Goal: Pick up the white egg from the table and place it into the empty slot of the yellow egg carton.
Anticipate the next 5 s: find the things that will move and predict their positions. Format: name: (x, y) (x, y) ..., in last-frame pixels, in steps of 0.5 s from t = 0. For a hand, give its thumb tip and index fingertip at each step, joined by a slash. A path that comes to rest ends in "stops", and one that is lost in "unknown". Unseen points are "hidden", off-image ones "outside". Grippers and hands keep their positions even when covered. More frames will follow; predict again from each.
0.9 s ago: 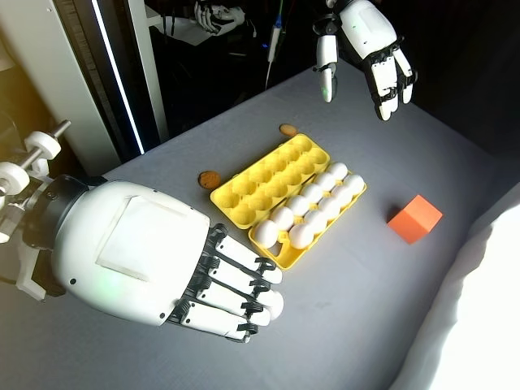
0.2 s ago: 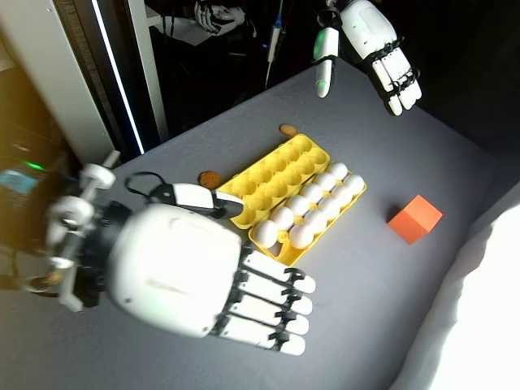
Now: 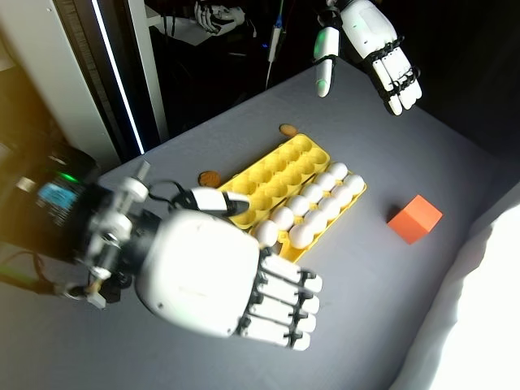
left robot hand: (247, 203)/(319, 284) (263, 249)/(310, 291) (271, 280)/(304, 301) (271, 285)/(303, 304) (270, 289)/(302, 306) (270, 292)/(301, 307) (271, 291)/(297, 305) (270, 294)/(292, 307) (279, 280)/(301, 292) (303, 244)/(326, 253) (306, 231)/(329, 240)

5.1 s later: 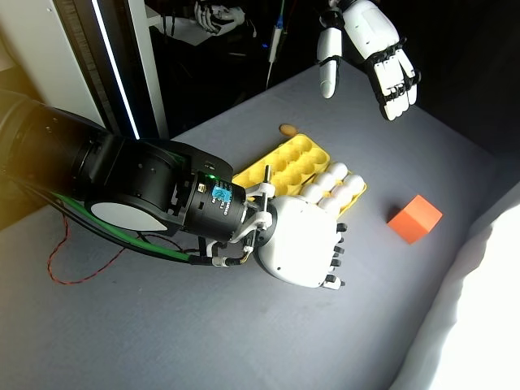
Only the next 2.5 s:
left robot hand: (304, 232)/(327, 241) (295, 236)/(317, 244) (294, 235)/(315, 243) stops

